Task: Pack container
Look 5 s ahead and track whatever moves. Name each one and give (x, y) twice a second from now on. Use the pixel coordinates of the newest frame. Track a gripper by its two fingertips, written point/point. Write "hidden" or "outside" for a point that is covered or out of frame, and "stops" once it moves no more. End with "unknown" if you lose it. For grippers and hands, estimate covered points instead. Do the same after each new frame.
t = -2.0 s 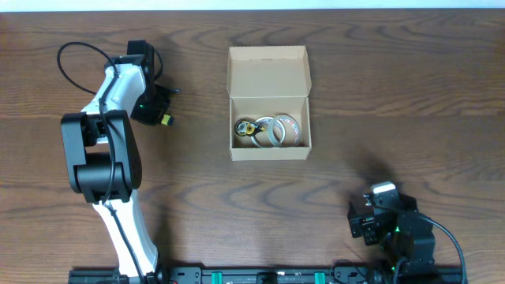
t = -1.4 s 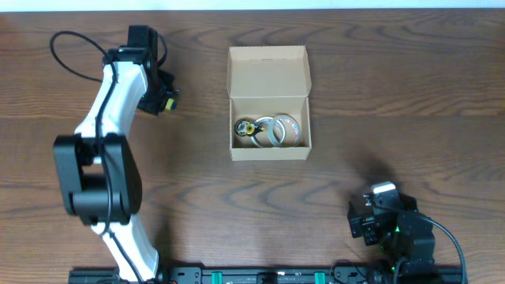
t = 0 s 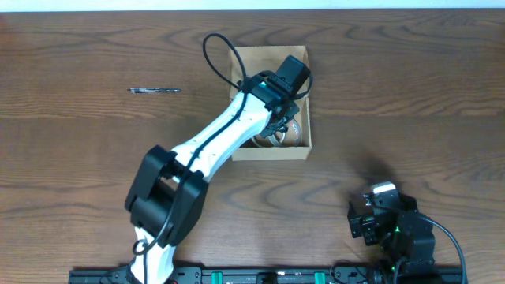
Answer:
dark pen: (155, 90) (155, 90) (155, 90) (155, 90) (155, 90) (155, 90) (155, 90) (155, 92) (155, 95) (154, 100) (158, 88)
robot's left gripper: (277, 123)/(282, 119) (281, 127)/(287, 122) (283, 133)/(290, 124) (276, 137)/(290, 116) (210, 86)/(220, 53) (126, 99)/(136, 70) (140, 109)/(151, 87) (146, 109)/(155, 89) (150, 101)/(154, 90) (153, 103)/(154, 101) (158, 97)/(159, 96)

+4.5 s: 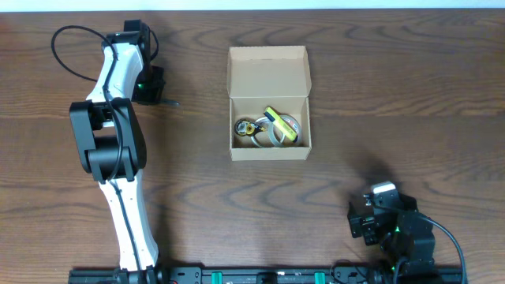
dark pen: (154, 100) (158, 88) (219, 83) hidden hidden hidden hidden hidden hidden hidden hidden
robot's left gripper: (153, 103)/(154, 101) (158, 97)/(159, 96) (216, 74)/(217, 73) (275, 120)/(276, 120) (273, 136)/(274, 135) (269, 140)/(275, 130) (222, 129)/(247, 96) (136, 167)/(166, 138) (99, 165)/(141, 143) stops
robot's right gripper: (352, 203)/(392, 193) (352, 203)/(392, 193) (352, 203)/(392, 193) (352, 203)/(392, 193) (352, 203)/(392, 193) (352, 203)/(392, 193) (352, 203)/(392, 193) (352, 203)/(392, 193) (352, 203)/(392, 193) (352, 203)/(392, 193) (343, 186)/(384, 172)

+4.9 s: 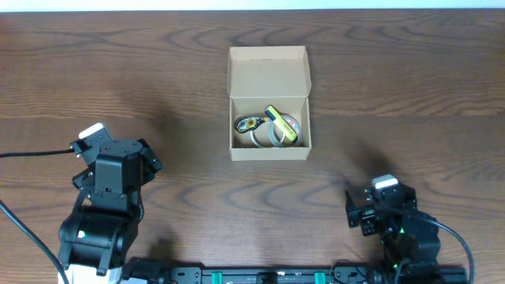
cardboard box with hinged lid: (270, 103) (270, 103) (270, 103) (270, 103) (270, 103) (270, 103) (269, 103) (268, 99) (267, 93) (266, 96) (266, 102)
black and yellow correction tape: (249, 123) (249, 123) (249, 123) (249, 123) (249, 123) (249, 123) (249, 124) (248, 123) (247, 115) stops
robot's left gripper: (96, 165)/(139, 143) (106, 152)/(150, 134) (136, 95)/(170, 83) (155, 71)/(155, 70) (181, 72)/(182, 72) (205, 78)/(205, 78) (225, 80)/(226, 80) (230, 74)/(230, 73) (231, 65)/(231, 65) (232, 68)/(232, 67) (231, 70)/(232, 69)
robot's right gripper: (346, 190)/(387, 178) (331, 182)/(368, 167) (327, 108)/(352, 97) (362, 87)/(362, 87) (349, 93)/(349, 93) (323, 84)/(323, 84) (302, 80)/(302, 80) (299, 76)/(299, 76) (299, 71)/(299, 71) (300, 68)/(300, 68) (303, 64)/(303, 64)

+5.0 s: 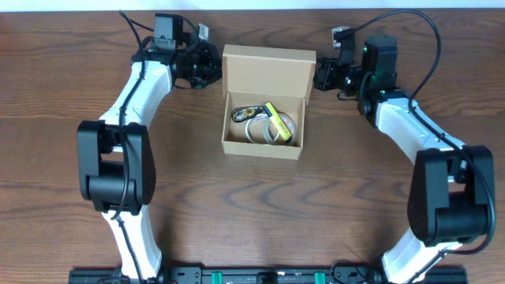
cardboard box with hinged lid: (266, 102) (264, 118) (263, 122) stops
robot's left gripper: (231, 70)/(232, 69) (227, 82)/(227, 82) (214, 108)/(215, 108) (185, 114)/(186, 114) (180, 114)/(181, 114) (147, 113)/(184, 96) (122, 129)/(169, 116) (128, 180)/(173, 179) (135, 193)/(178, 196) (117, 192)/(164, 192) (135, 189)/(177, 192)
robot's right gripper: (303, 64)/(303, 64) (304, 75)/(304, 75) (269, 108)/(269, 108) (265, 130)/(265, 130) (263, 132)/(263, 132) (259, 130)/(285, 117) (281, 141)/(318, 114) (321, 189)/(360, 157) (331, 206)/(369, 174) (335, 220)/(372, 188) (335, 220)/(372, 189)

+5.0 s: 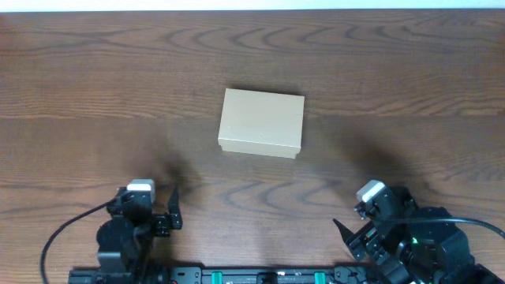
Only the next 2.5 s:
robot's left gripper: (135, 189)/(177, 192) (145, 192)/(184, 201) stops
robot's right gripper: (335, 220)/(372, 189) (335, 220)/(372, 189) (335, 220)/(372, 189) (340, 194)/(383, 169) (349, 191)/(391, 180) (344, 195)/(384, 187)

